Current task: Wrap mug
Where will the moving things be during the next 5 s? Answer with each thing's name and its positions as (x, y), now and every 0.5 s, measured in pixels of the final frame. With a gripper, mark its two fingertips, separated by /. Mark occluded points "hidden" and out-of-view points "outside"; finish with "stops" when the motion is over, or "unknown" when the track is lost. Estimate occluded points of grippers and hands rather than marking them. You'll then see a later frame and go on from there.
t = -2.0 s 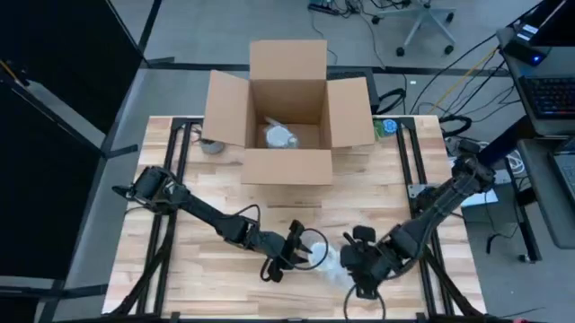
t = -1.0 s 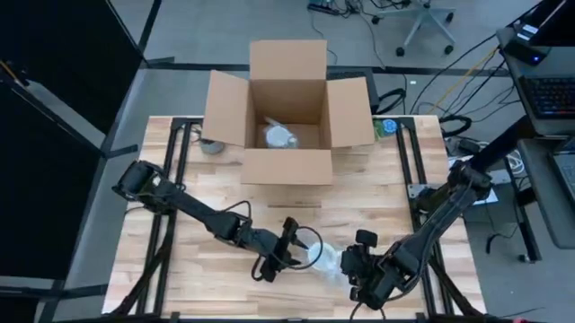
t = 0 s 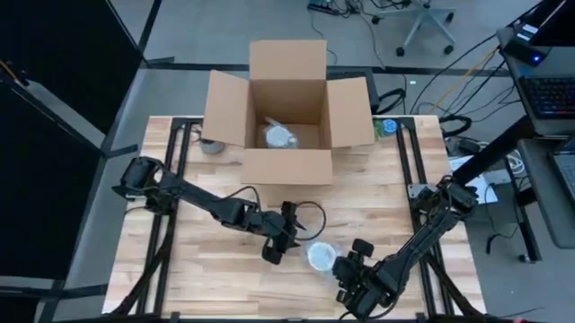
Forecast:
white mug in bubble wrap: (322, 257) (321, 257) (320, 257) (318, 257) (317, 258) (313, 260) stops
left gripper: (306, 231)/(300, 246) (306, 246)/(299, 262) (305, 255)/(298, 272) (285, 239)/(282, 256) (283, 249)/(281, 266) (295, 257)/(294, 259) (303, 257)/(302, 258) (307, 259)/(306, 261) (308, 259)/(307, 261) (307, 259)/(306, 260) (294, 250)/(293, 252)
right gripper: (336, 266)/(338, 284) (332, 259)/(334, 278) (326, 252)/(328, 274) (328, 253)/(329, 274) (329, 253)/(329, 274) (325, 256)/(326, 276) (323, 256)/(323, 276) (321, 252)/(322, 274) (313, 253)/(313, 270) (307, 257)/(307, 265) (305, 258)/(305, 263)

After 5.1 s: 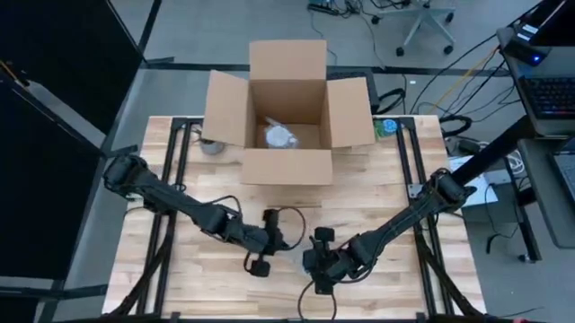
left gripper: (291, 248)/(290, 249) (269, 247)/(268, 249) (291, 245)/(289, 258) (304, 253)/(303, 256) (307, 254)/(307, 256) stops

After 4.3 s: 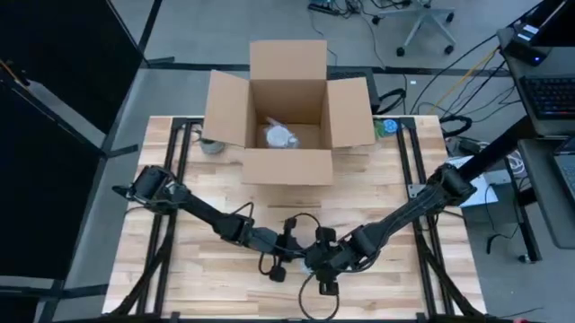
right gripper: (308, 256)/(308, 261) (312, 252)/(313, 260) (316, 249)/(318, 258) (325, 251)/(326, 261) (324, 254)/(325, 263) (316, 253)/(316, 262) (307, 253)/(308, 260) (316, 256)/(318, 266) (324, 258)/(328, 271) (324, 258)/(328, 271) (317, 255)/(323, 267)

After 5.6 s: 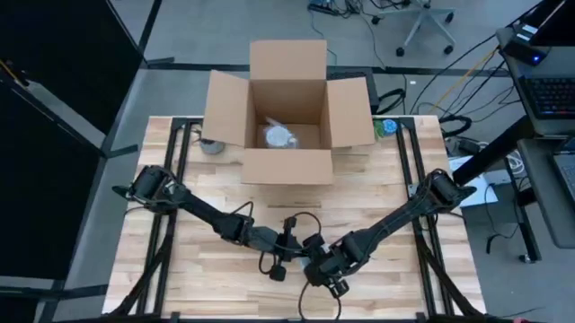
white mug in bubble wrap: (314, 256) (314, 255) (315, 257) (315, 257) (322, 257) (328, 252) (323, 181) (300, 94) (290, 108) (292, 112) (293, 116)
left gripper: (311, 254)/(310, 257) (312, 253)/(311, 256) (312, 254)/(311, 257) (311, 254)/(310, 257) (308, 257)/(307, 259) (286, 261)/(284, 264) (270, 265)/(268, 267) (272, 250)/(271, 253) (273, 242)/(272, 246) stops
right gripper: (307, 253)/(314, 264) (310, 251)/(316, 266) (311, 249)/(319, 267) (309, 254)/(314, 264) (315, 260)/(320, 270) (332, 255)/(329, 277) (325, 189)/(317, 210) (300, 93)/(288, 106) (287, 112)/(280, 123) (289, 118)/(283, 130) (290, 124)/(287, 136)

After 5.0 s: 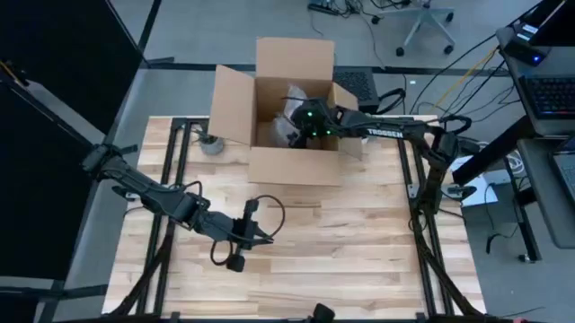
white mug in bubble wrap: (293, 116) (294, 112) (304, 116) stops
left gripper: (274, 240)/(273, 243) (274, 240)/(273, 243) (274, 240)/(273, 243) (253, 237)/(252, 240) (238, 232)/(237, 235) (232, 226)/(232, 228) (232, 224)/(232, 226) (231, 220)/(231, 222) (233, 212)/(233, 213) (236, 203)/(236, 205) (236, 196)/(236, 198)
right gripper: (290, 124)/(287, 136) (291, 115)/(286, 131) (294, 100)/(285, 121) (330, 138)/(326, 157) (350, 170)/(349, 183) (346, 190)/(346, 193) (348, 194)/(349, 198) (351, 190)/(352, 195) (352, 187)/(352, 192) (352, 185)/(352, 190) (353, 182)/(353, 186)

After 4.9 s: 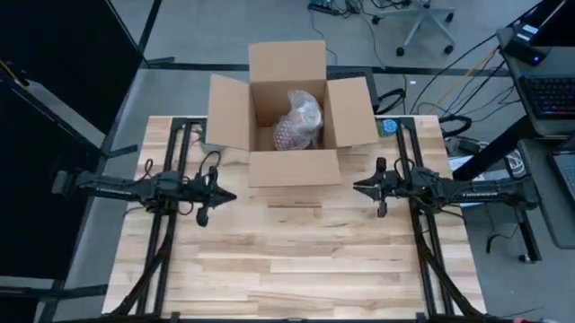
left gripper: (237, 196)/(237, 198) (233, 194)/(233, 196) (228, 184)/(228, 186) stops
right gripper: (352, 183)/(352, 188) (354, 177)/(354, 181) (358, 172)/(358, 177) stops

